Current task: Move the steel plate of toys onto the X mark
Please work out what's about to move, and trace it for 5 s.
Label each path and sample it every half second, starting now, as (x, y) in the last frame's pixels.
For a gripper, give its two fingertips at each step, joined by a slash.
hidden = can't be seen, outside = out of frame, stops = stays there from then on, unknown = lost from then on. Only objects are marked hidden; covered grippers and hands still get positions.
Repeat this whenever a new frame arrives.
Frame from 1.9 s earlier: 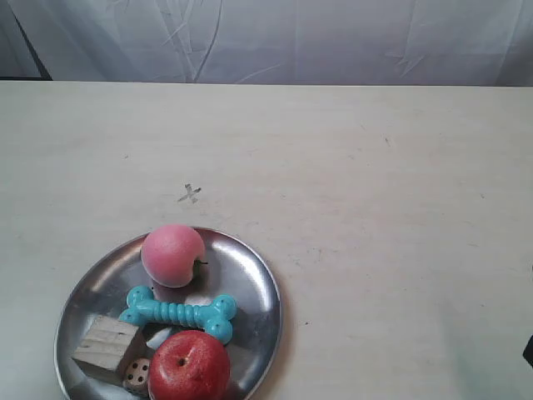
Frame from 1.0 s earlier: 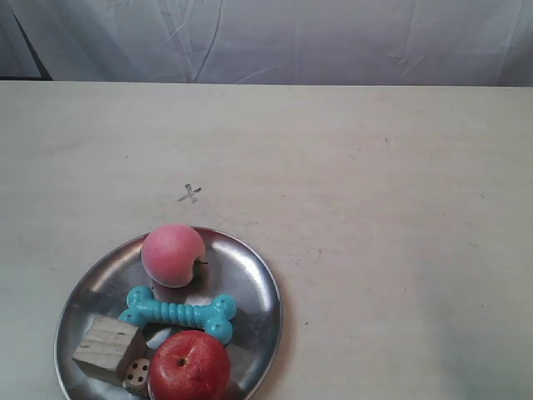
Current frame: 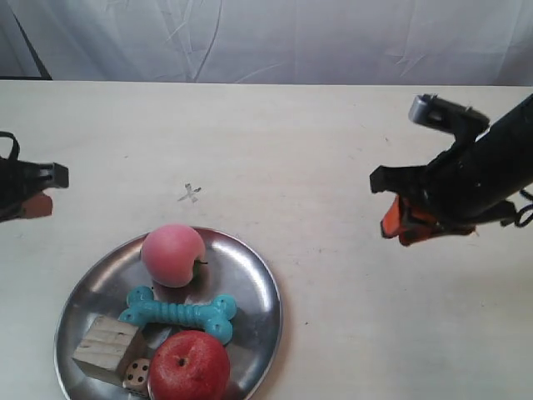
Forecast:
round steel plate: (169, 322) (169, 322) (169, 322) (169, 322) (169, 322) (164, 322) (165, 321) (165, 318) (161, 316) (161, 305) (174, 255)
pink toy peach: (173, 255) (173, 255) (173, 255) (173, 255) (173, 255) (167, 254) (170, 251) (177, 249) (178, 247) (181, 236) (191, 188)
turquoise toy bone: (178, 314) (178, 314) (178, 314) (178, 314) (178, 314) (175, 314) (176, 312) (178, 308) (174, 307) (174, 296) (186, 245)
red toy apple: (189, 368) (189, 368) (189, 368) (189, 368) (189, 368) (184, 368) (183, 366) (182, 366) (176, 370) (173, 360) (185, 296)
wooden block: (109, 349) (109, 349) (109, 349) (109, 349) (109, 349) (104, 350) (106, 345) (107, 339) (102, 334) (101, 320) (122, 265)
small wooden die: (139, 377) (139, 377) (139, 377) (139, 377) (139, 377) (134, 377) (135, 373) (133, 368) (127, 366) (126, 353) (143, 295)
robot's left gripper: (48, 204)/(48, 204) (31, 286)/(76, 281) (48, 320)/(90, 315) (53, 325)/(94, 320) (61, 327)/(101, 321) (64, 328)/(96, 323) (76, 320)/(84, 320) (75, 312)/(81, 312) (58, 333)/(64, 333) (68, 279)/(72, 279) (98, 206)/(104, 205)
robot's right gripper: (383, 229)/(406, 234) (296, 267)/(337, 274) (279, 270)/(321, 275) (282, 312)/(324, 318) (251, 325)/(293, 332) (260, 328)/(274, 331) (264, 332)/(269, 333) (261, 340)/(265, 341) (262, 343)/(266, 344) (249, 332)/(252, 333) (260, 212)/(262, 213)

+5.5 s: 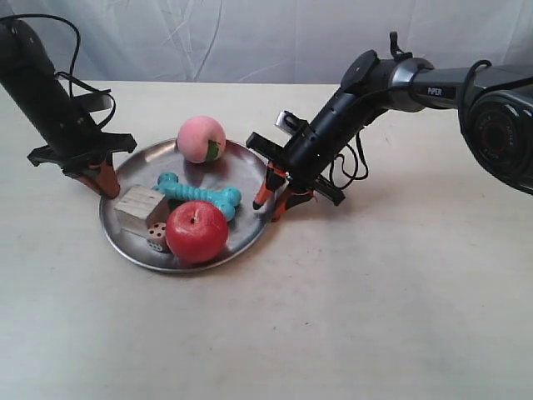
pink toy peach: (202, 139) (189, 145) (190, 149) (191, 152) (193, 155) stops
robot's left gripper: (115, 195)/(120, 194) (103, 201)/(136, 196) (82, 149)/(85, 149) outside outside outside outside outside outside outside outside
robot's right gripper: (255, 208)/(267, 215) (266, 190)/(288, 205) (335, 134)/(336, 134) outside (470, 176)/(470, 176) (476, 246)/(476, 245) outside outside stops

